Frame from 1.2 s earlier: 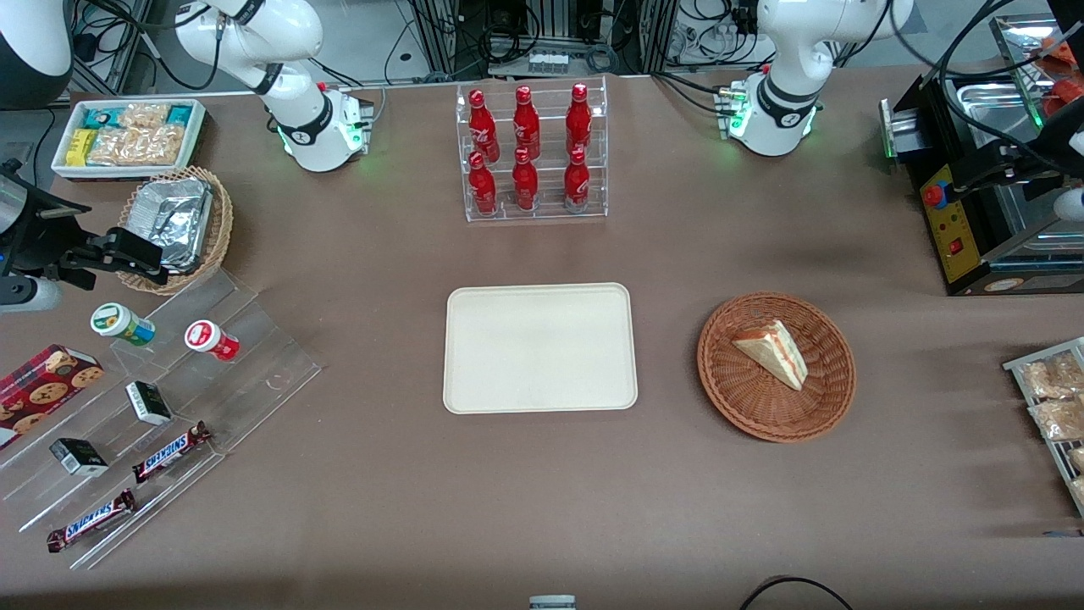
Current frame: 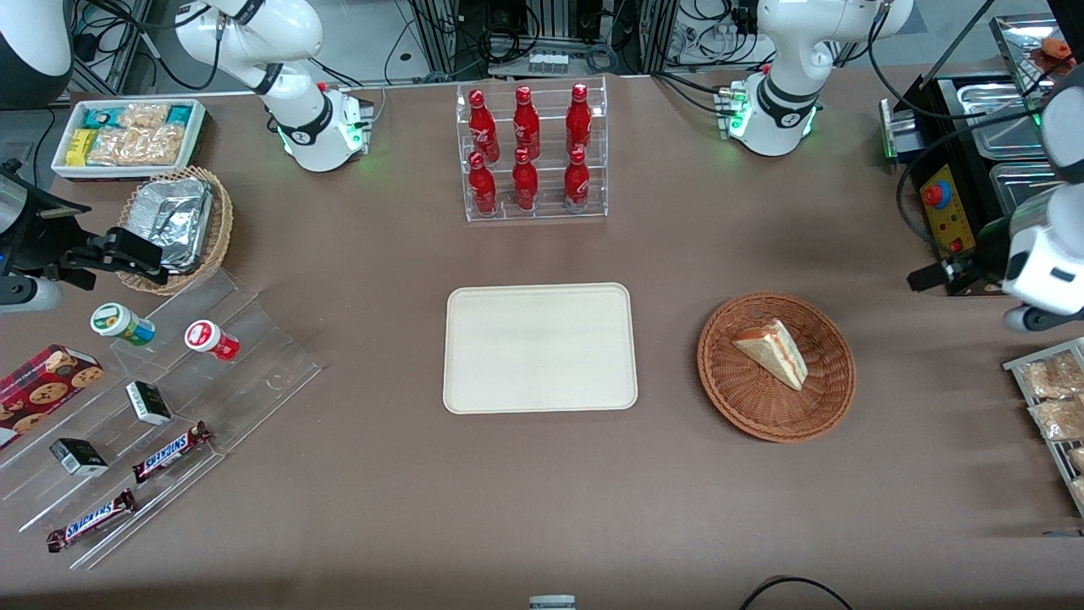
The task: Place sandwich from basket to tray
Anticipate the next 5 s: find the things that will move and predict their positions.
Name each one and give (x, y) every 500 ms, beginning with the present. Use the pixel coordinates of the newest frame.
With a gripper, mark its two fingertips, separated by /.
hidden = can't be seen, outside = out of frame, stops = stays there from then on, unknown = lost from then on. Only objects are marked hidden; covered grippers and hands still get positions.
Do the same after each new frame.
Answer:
triangular sandwich: (772, 352) (772, 352) (772, 352) (772, 352) (772, 352) (772, 352) (772, 352) (772, 352) (767, 346) (740, 341) (663, 358)
gripper: (914, 282)/(971, 262) (881, 331)/(921, 298) (831, 364)/(864, 327) (813, 373)/(838, 333) (792, 367)/(817, 328) (776, 363)/(801, 324) (762, 360)/(787, 323) (766, 349)/(778, 331) (779, 333)/(786, 324) (735, 321)/(741, 315) (647, 329)/(654, 325)

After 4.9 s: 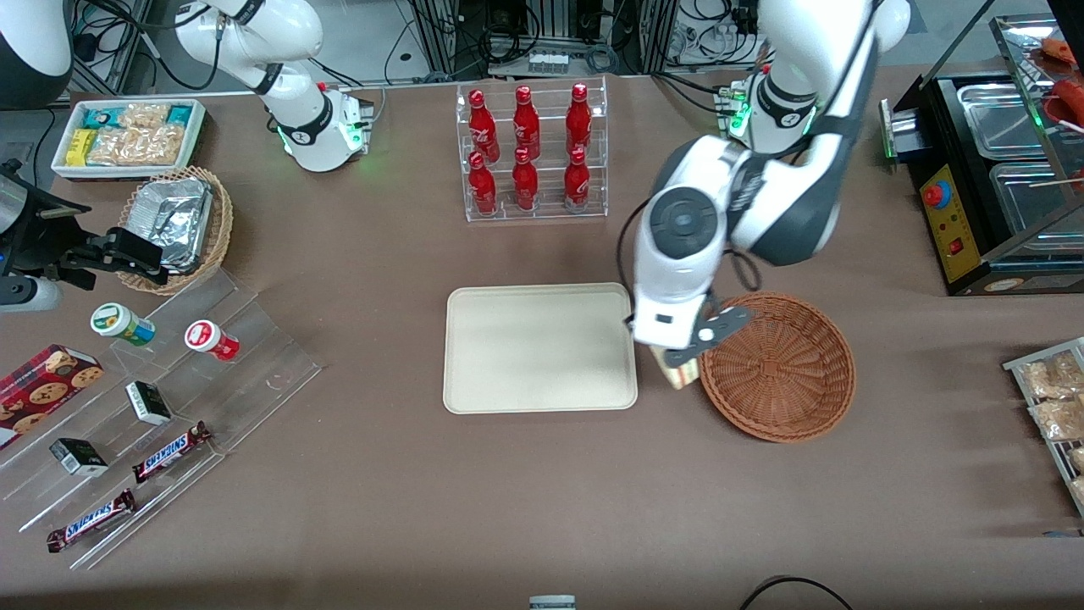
triangular sandwich: (674, 354) (607, 374) (576, 359) (565, 348) stops
gripper: (660, 324)/(667, 320) (595, 355)/(602, 351) (569, 338)/(576, 336) (561, 330)/(568, 328) (560, 327)/(567, 326) (549, 328)/(577, 323) (550, 321)/(600, 307) (657, 290)/(713, 264) (761, 274)/(821, 248) (865, 250)/(929, 228) (930, 226)/(998, 214)

